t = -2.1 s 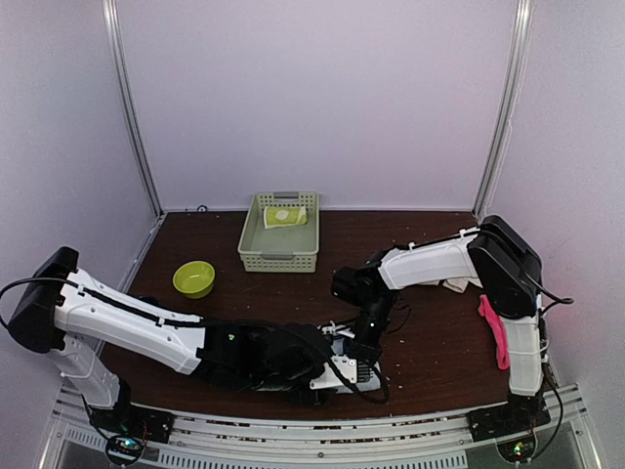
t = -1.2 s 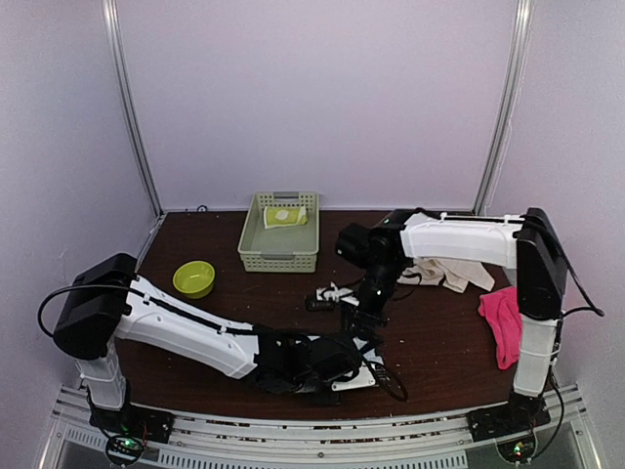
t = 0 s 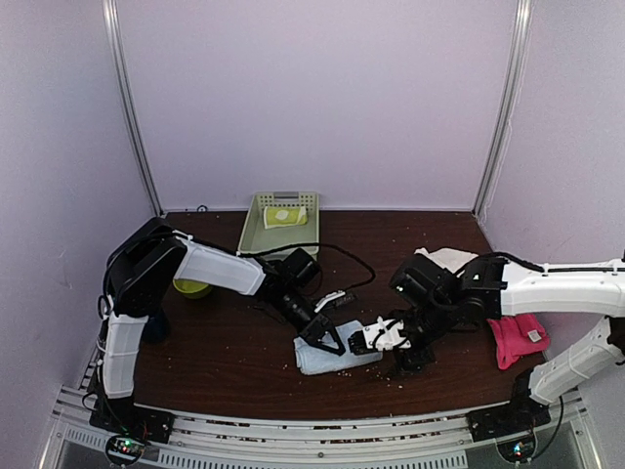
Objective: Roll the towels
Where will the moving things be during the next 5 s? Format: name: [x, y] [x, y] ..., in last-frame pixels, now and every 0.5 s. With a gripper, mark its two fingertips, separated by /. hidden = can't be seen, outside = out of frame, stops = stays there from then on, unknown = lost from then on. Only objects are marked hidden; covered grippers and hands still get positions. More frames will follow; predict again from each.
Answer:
light blue towel: [336, 349] [336, 349] [330, 348] [322, 356] [320, 355] [319, 355] [319, 355] [321, 356] [326, 351] [319, 345] [302, 322]
robot's left gripper: [341, 352]/[343, 354] [340, 351]/[343, 353] [332, 344]/[337, 351] [250, 230]/[276, 261] [298, 280]/[310, 324] [315, 348]/[314, 387] [325, 342]/[325, 376] [326, 342]/[327, 372] [335, 345]/[336, 362] [330, 342]/[331, 356] [313, 310]/[313, 323]
robot's right gripper: [384, 376]/[375, 343] [360, 371]/[356, 342] [350, 361]/[347, 349] [341, 367]/[338, 358] [336, 359]/[336, 356] [336, 362]/[336, 361] [335, 364]/[335, 364] [335, 361]/[336, 362] [352, 318]/[354, 316] [404, 286]/[404, 277] [420, 302]/[423, 292]

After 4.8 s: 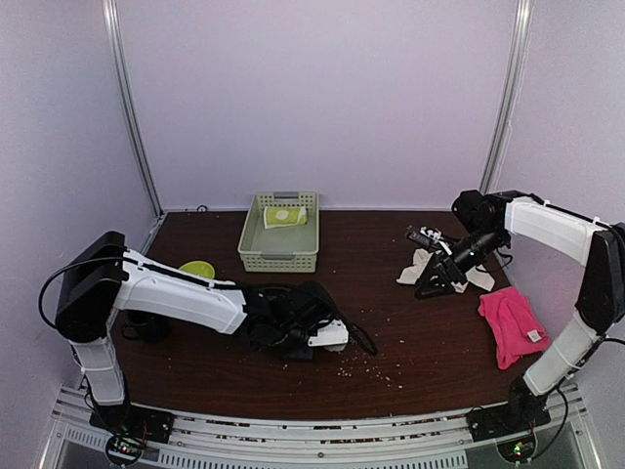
light blue towel: [307, 339] [293, 286] [283, 208] [280, 198] [283, 210] [283, 222] [283, 226] stops
robot's left gripper: [315, 328]/[314, 341] [300, 272]/[301, 285] [278, 194]/[281, 206] [281, 192]/[283, 202] [287, 203]/[288, 211] [289, 216]/[290, 225] [290, 223]/[290, 232] [289, 222]/[290, 237] [287, 217]/[289, 240] [285, 218]/[287, 243] [282, 211]/[284, 238]
robot's right gripper: [417, 296]/[418, 285] [423, 311]/[425, 300] [423, 313]/[425, 302] [421, 317]/[423, 307] [420, 328]/[421, 318] [420, 328]/[420, 318] stops

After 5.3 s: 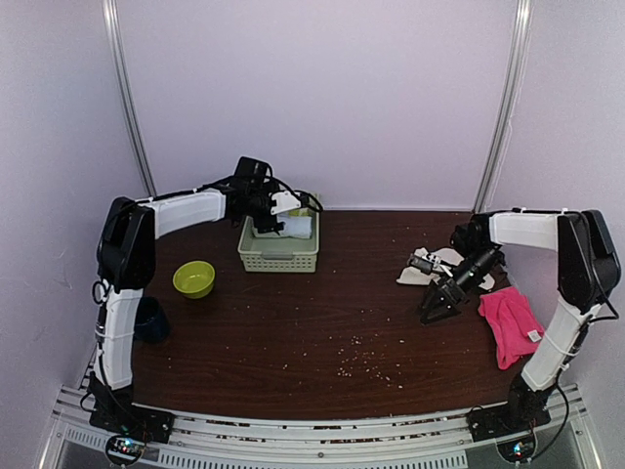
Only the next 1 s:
robot's left gripper: [281, 196]/[285, 225] [284, 176]/[302, 211] [243, 208]/[274, 230]
robot's right gripper: [423, 321]/[420, 312] [418, 246]/[431, 227] [437, 222]/[464, 205]

